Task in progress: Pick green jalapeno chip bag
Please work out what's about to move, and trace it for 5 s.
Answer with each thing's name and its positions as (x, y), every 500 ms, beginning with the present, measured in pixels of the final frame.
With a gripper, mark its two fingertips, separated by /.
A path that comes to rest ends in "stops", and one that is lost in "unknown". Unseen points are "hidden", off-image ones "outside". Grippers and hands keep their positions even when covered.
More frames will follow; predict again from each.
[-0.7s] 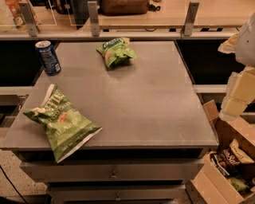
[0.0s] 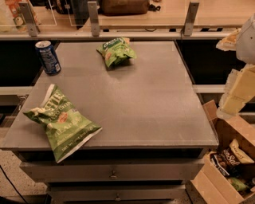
green Kettle jalapeno chip bag: (63, 123) (63, 123) (63, 123) (63, 123) (63, 123) (63, 123) (63, 123) (63, 123) (61, 122) (60, 116) (62, 99)
robot gripper with yellow fingers: (223, 116)/(218, 47) (174, 97)/(167, 29) (124, 78)/(117, 11) (116, 84)/(107, 16) (108, 89)/(98, 22) (92, 117)/(83, 51) (85, 138)/(78, 76) (74, 148)/(72, 94) (65, 148)/(68, 108) (63, 138)/(67, 112) (67, 117)/(71, 97)

